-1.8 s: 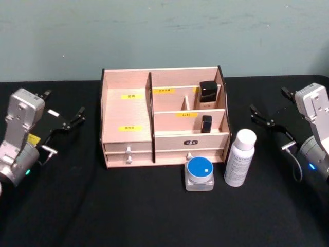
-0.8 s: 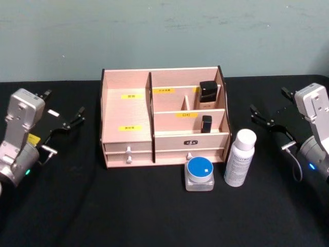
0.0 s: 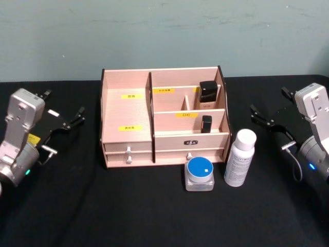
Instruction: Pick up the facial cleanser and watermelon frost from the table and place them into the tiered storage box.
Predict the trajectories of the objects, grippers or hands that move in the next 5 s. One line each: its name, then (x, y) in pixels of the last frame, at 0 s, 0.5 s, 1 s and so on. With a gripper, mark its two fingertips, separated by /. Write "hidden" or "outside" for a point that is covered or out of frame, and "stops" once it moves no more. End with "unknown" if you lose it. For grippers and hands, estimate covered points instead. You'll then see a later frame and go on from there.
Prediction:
robot's right gripper: (254, 107)/(284, 91) (258, 108)/(288, 92) (266, 102)/(299, 84) (258, 129)/(289, 109) (249, 159)/(277, 138) (245, 166)/(273, 147) (236, 163)/(263, 144) (228, 160)/(254, 142) (227, 160)/(253, 141) (231, 157)/(249, 144) (232, 156)/(248, 144)

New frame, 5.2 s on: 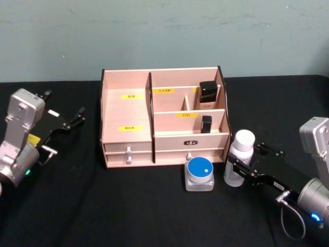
white facial cleanser bottle: (239, 158) (221, 136) (203, 113) (187, 93) (178, 85) (177, 77) (177, 78) (175, 85) (174, 91) (174, 93) (174, 95)
robot's right gripper: (232, 156)/(248, 144) (225, 141)/(240, 129) (200, 109)/(215, 95) (176, 91)/(192, 77) (169, 83)/(184, 70) (168, 74)/(184, 62) (170, 75)/(184, 63) (167, 82)/(181, 71) (166, 89)/(180, 78) (166, 91)/(180, 80) (163, 94)/(184, 77)

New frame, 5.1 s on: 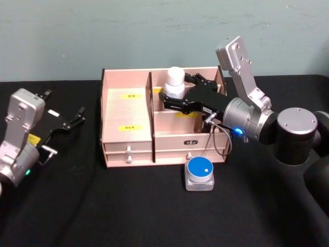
robot's right gripper: (162, 95)/(185, 77) (172, 86)/(196, 65) (195, 123)/(221, 99) (208, 170)/(236, 149) (205, 185)/(232, 165) (197, 185)/(224, 165) (192, 184)/(218, 164) (191, 185)/(217, 164) (189, 182)/(215, 162) (187, 179)/(213, 160) (186, 177)/(212, 158)

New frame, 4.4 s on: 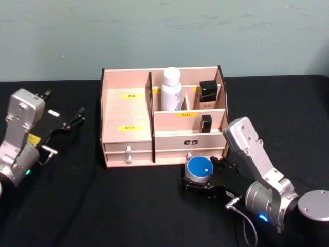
clear jar with blue lid: (199, 174) (199, 174) (199, 174) (199, 174) (200, 174) (200, 174) (202, 172) (202, 172) (201, 171) (192, 165) (172, 154)
robot's right gripper: (188, 180)/(213, 160) (187, 177)/(212, 158) (186, 176)/(211, 158) (185, 175)/(210, 156) (186, 174)/(210, 155) (187, 174)/(212, 155) (189, 172)/(210, 156) (190, 171)/(208, 157) (190, 170)/(208, 156) (181, 164)/(198, 149) (159, 154)/(176, 137)

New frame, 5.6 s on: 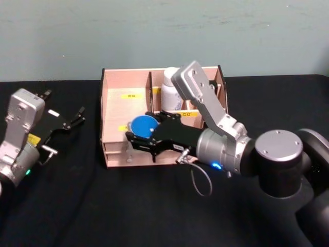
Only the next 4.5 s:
clear jar with blue lid: (143, 135) (133, 124) (132, 117) stops
robot's right gripper: (130, 134)/(147, 116) (120, 123)/(137, 105) (119, 115)/(136, 99) (120, 115)/(136, 98) (117, 117)/(140, 95) (129, 102)/(154, 76) (183, 95)/(216, 72) (247, 90)/(285, 77) (247, 102)/(282, 89) (244, 109)/(277, 97)

